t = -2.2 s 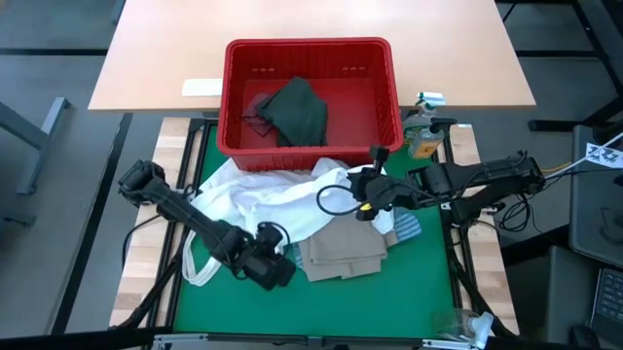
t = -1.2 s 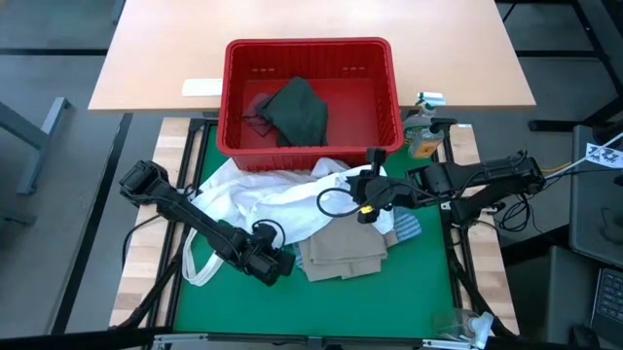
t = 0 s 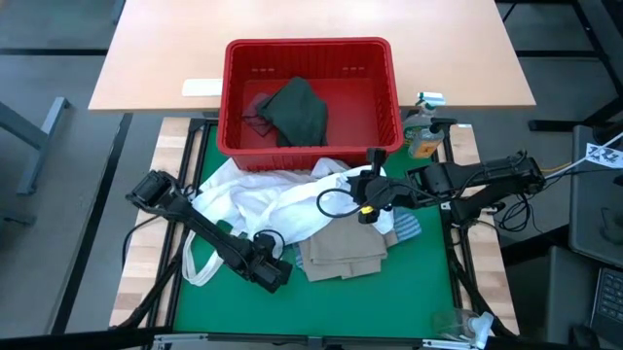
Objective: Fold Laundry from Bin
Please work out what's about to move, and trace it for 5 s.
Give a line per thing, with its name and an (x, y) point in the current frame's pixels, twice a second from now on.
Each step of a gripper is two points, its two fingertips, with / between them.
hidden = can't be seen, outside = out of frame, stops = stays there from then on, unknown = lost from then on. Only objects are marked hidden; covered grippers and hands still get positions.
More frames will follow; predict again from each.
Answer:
white button-up shirt: (276, 202) (285, 201) (294, 199) (299, 195) (293, 218) (291, 240) (296, 249) (300, 251) stops
robot's left gripper: (267, 264)/(275, 267) (250, 267)/(250, 267) (215, 246)/(215, 246) (207, 223)/(207, 223) (206, 266)/(206, 266) (192, 312)/(192, 312) (203, 324)/(203, 324) (212, 330)/(212, 330) (244, 312)/(244, 312) (227, 333)/(228, 334) (227, 332)/(227, 332)
robot's right gripper: (347, 179)/(347, 178) (350, 176)/(350, 176) (360, 159)/(360, 158) (369, 160)/(369, 160) (378, 235)/(378, 234) (391, 293)/(391, 293) (417, 334)/(417, 334) (435, 343)/(435, 342) (437, 344)/(437, 344) (434, 343)/(434, 342) (434, 334)/(434, 328)

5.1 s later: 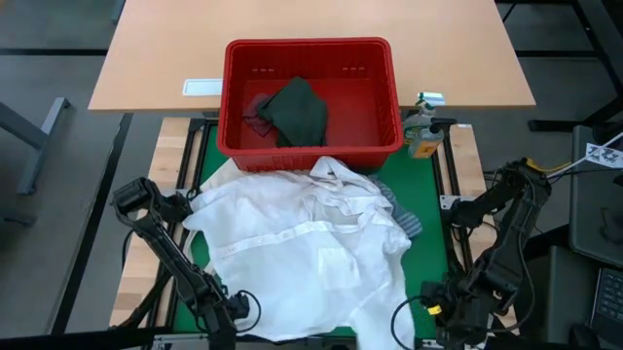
robot's left gripper: (227, 332)/(227, 332) (228, 331)/(228, 332) (230, 330)/(230, 331) (232, 329)/(232, 330) (233, 329)/(233, 329) (236, 327)/(236, 327) (235, 328)/(235, 328) (236, 326)/(237, 330) (249, 325)/(251, 332) (231, 335)/(233, 342) (224, 323)/(228, 328)
robot's right gripper: (436, 327)/(437, 318) (423, 277)/(423, 268) (405, 224)/(407, 216) (392, 227)/(394, 219) (392, 229)/(394, 222) (395, 223)/(395, 222) (429, 215)/(429, 215) (428, 216)/(429, 215) (428, 218)/(430, 212) (420, 218)/(423, 209) (371, 230)/(373, 221)

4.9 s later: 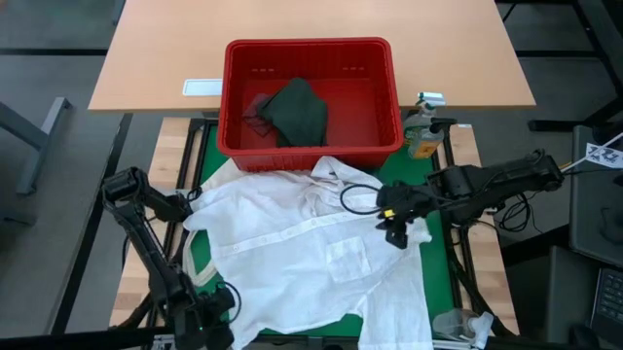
robot's left gripper: (226, 331)/(229, 337) (232, 299)/(237, 303) (241, 289)/(245, 294) (204, 311)/(206, 313) (203, 310)/(208, 315) (205, 315)/(211, 321) (234, 310)/(239, 316) (242, 304)/(247, 311) stops
robot's right gripper: (376, 227)/(378, 218) (364, 235)/(366, 226) (364, 240)/(366, 231) (365, 240)/(366, 231) (366, 243)/(367, 234) (370, 253)/(371, 244) (392, 294)/(390, 283) (408, 325)/(404, 313) (406, 337)/(403, 325) (403, 330)/(401, 319) (402, 316)/(402, 305)

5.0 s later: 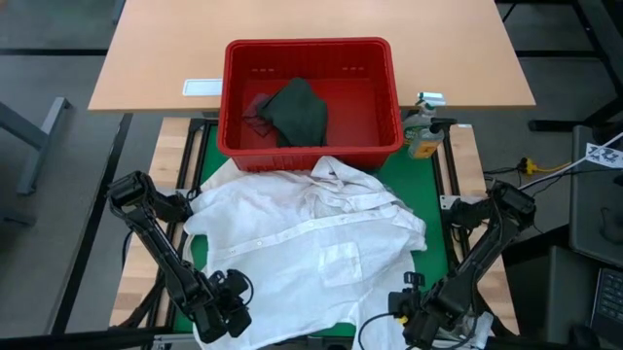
robot's left gripper: (244, 302)/(248, 309) (244, 302)/(248, 310) (244, 302)/(248, 310) (248, 306)/(252, 314) (256, 340)/(256, 348) outside (244, 343)/outside (244, 341)/(245, 347) (238, 329)/(239, 331) (236, 335)/(236, 335) (230, 330)/(230, 330)
robot's right gripper: (402, 316)/(402, 305) (411, 330)/(409, 319) (413, 328)/(411, 318) (411, 322)/(410, 317) (408, 320)/(408, 319) (403, 323)/(403, 323) (403, 323)/(403, 323) (404, 323)/(403, 322) (406, 320)/(406, 319) (404, 320)/(404, 320) (405, 301)/(405, 301)

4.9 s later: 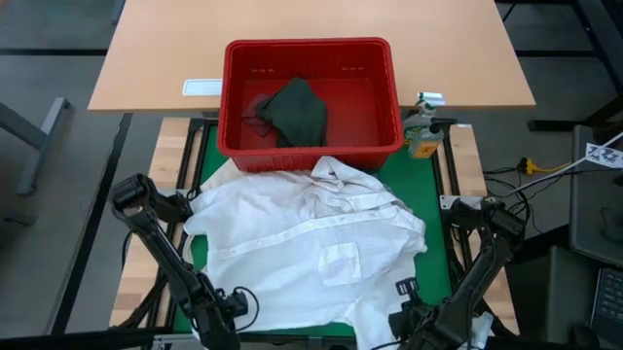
white button-up shirt: (307, 255) (302, 246) (298, 237) (295, 230) (293, 229) (292, 228) stops
robot's left gripper: (232, 335)/(232, 335) (222, 287)/(222, 287) (221, 254)/(221, 254) (224, 250)/(224, 250) (222, 251)/(222, 251) (220, 252)/(221, 253) (224, 247)/(228, 253) (244, 245)/(248, 250) (261, 247)/(265, 252) stops
robot's right gripper: (406, 308)/(406, 308) (393, 259)/(393, 259) (391, 217)/(391, 217) (398, 200)/(398, 200) (389, 183)/(389, 183) (381, 176)/(381, 176) (380, 176)/(380, 172) (390, 175)/(389, 168) (398, 213)/(398, 204) (387, 223)/(386, 214) (376, 228)/(374, 221)

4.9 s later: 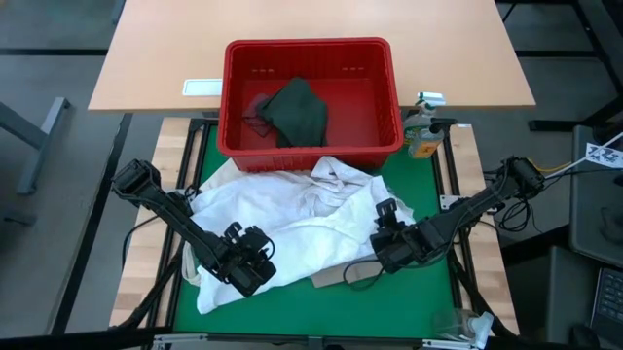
robot's left gripper: (264, 244)/(268, 249) (265, 243)/(269, 248) (265, 243)/(269, 248) (265, 243)/(270, 249) (265, 243)/(270, 249) (266, 243)/(270, 249) (266, 243)/(270, 249) (294, 236)/(297, 242) (319, 236)/(321, 246) (329, 240)/(329, 255) (336, 237)/(336, 247)
robot's right gripper: (377, 227)/(375, 220) (375, 234)/(372, 226) (370, 239)/(367, 232) (364, 239)/(362, 232) (360, 237)/(360, 236) (344, 252)/(344, 252) (338, 254)/(338, 254) stops

